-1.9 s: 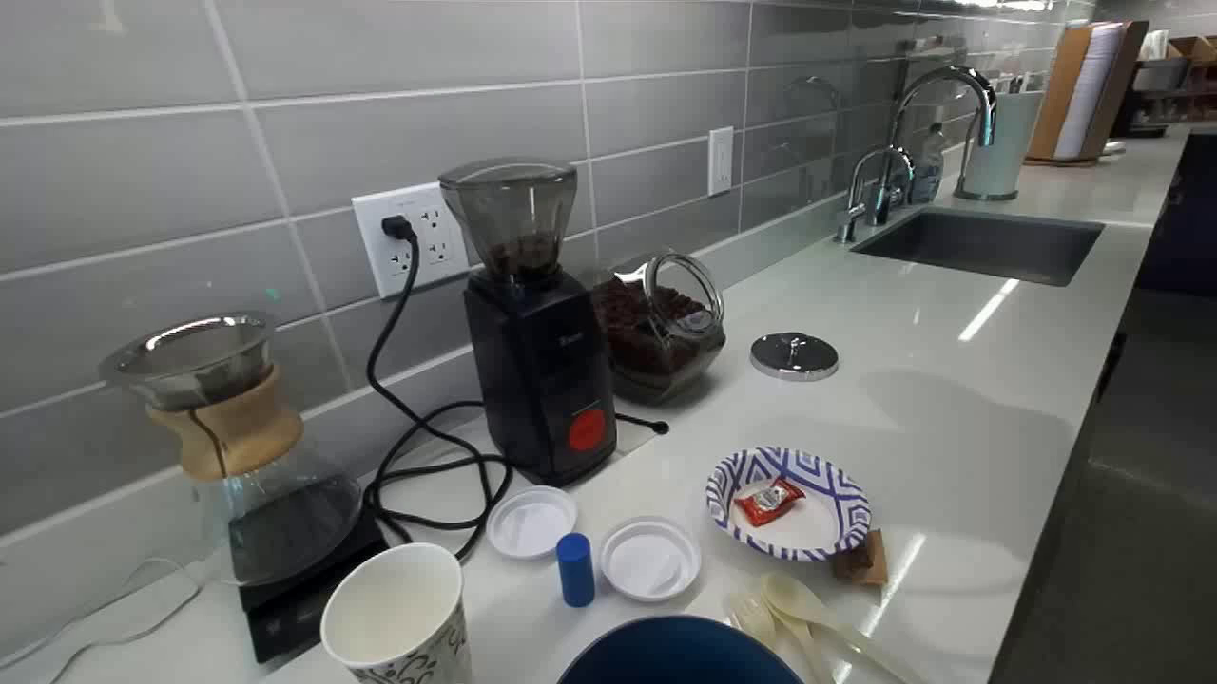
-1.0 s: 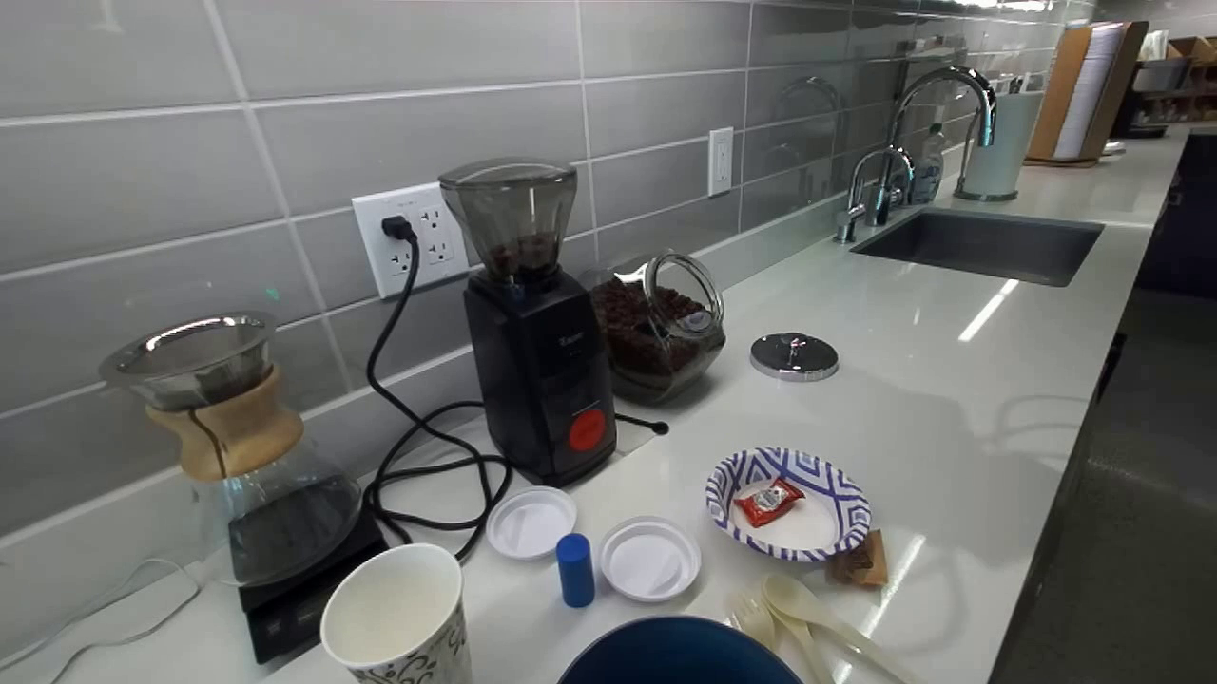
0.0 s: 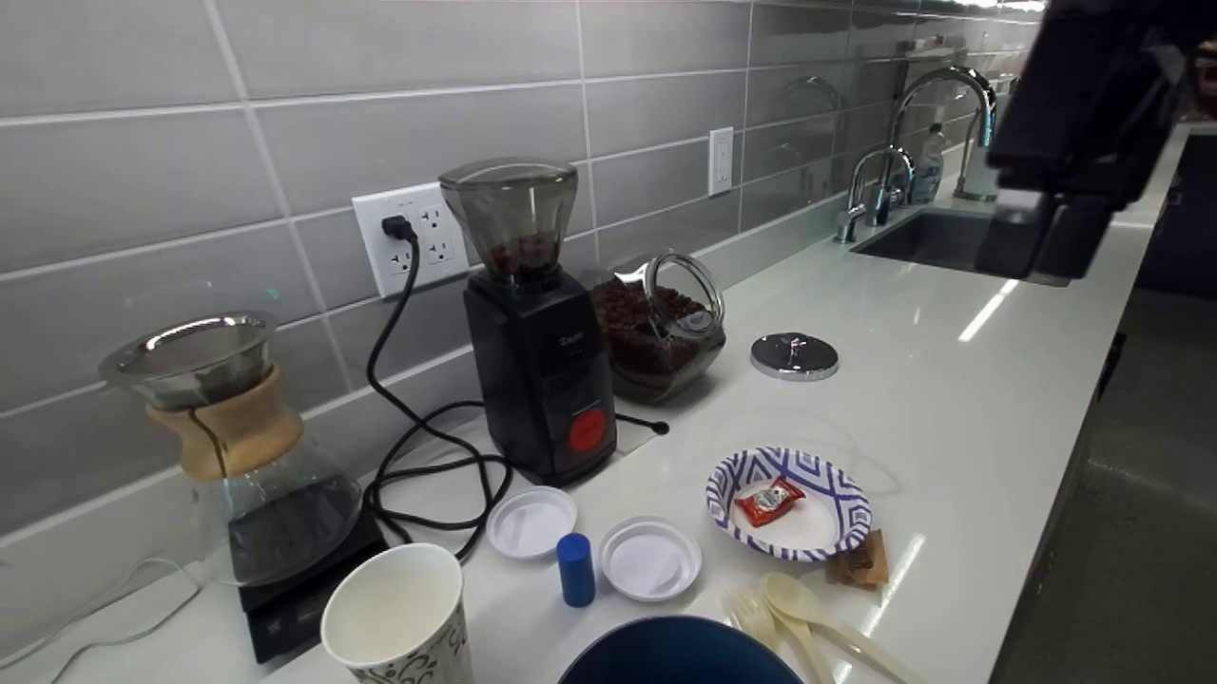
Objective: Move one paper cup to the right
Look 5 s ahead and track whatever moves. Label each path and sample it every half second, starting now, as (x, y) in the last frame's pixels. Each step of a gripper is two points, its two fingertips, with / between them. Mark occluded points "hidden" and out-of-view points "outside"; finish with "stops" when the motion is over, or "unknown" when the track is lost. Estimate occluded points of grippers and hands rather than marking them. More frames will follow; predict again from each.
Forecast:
patterned paper cup: (401, 629) (401, 629) (401, 629) (401, 629) (401, 629) (401, 629) (401, 629) (401, 629) (402, 627) (394, 607) (396, 583)
gripper: (1069, 274)/(1013, 275) (872, 317)/(808, 337) (860, 325)/(799, 348) (806, 363)/(727, 398) (675, 452)/(561, 498) (628, 491)/(516, 512) (573, 528)/(465, 542) (525, 545)/(418, 554) (490, 572)/(424, 576) (455, 575)/(447, 575) (459, 552)/(455, 552)

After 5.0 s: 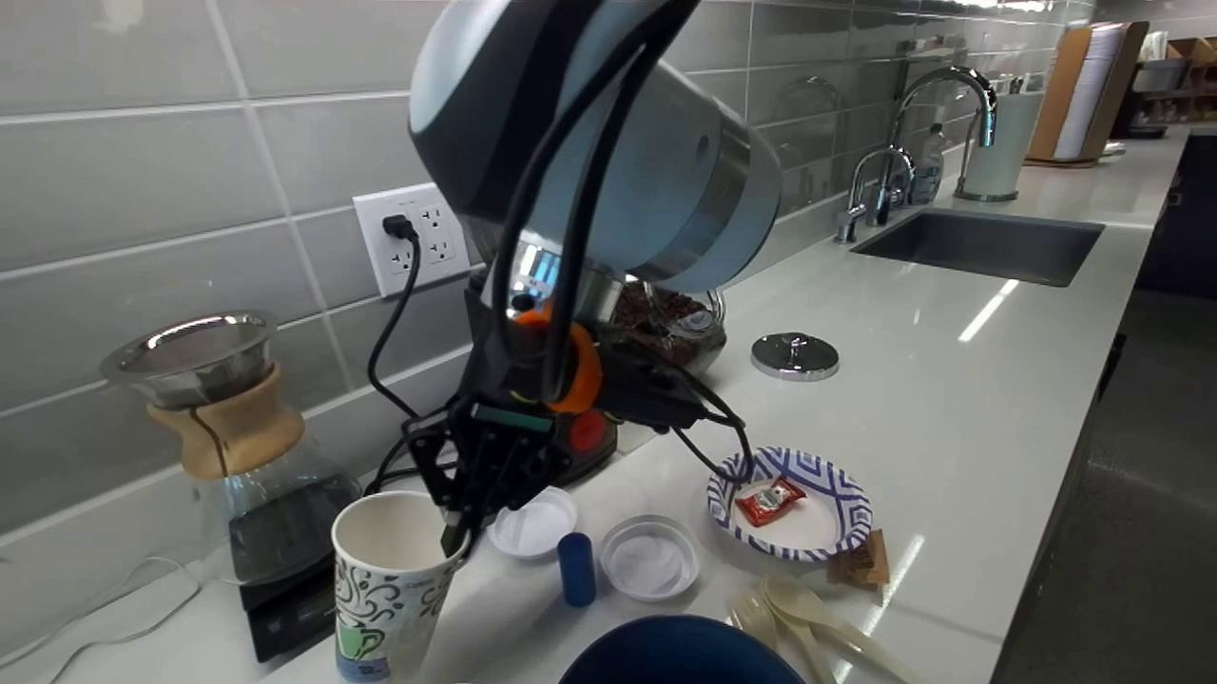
patterned paper cup: (396, 583) (481, 502) (677, 429) (930, 379) (995, 352) (940, 355) (885, 358) (871, 366) (873, 393) (885, 399) (885, 399)
gripper: (459, 552)/(455, 552) (544, 471)/(539, 471) (750, 406)/(745, 405) (1040, 328)/(1033, 328) (1079, 309)/(1073, 309) (1018, 302)/(1013, 302) (923, 335)/(919, 335) (915, 348)/(911, 348) (912, 372)/(909, 372) (908, 327)/(872, 328) (861, 255)/(801, 264)

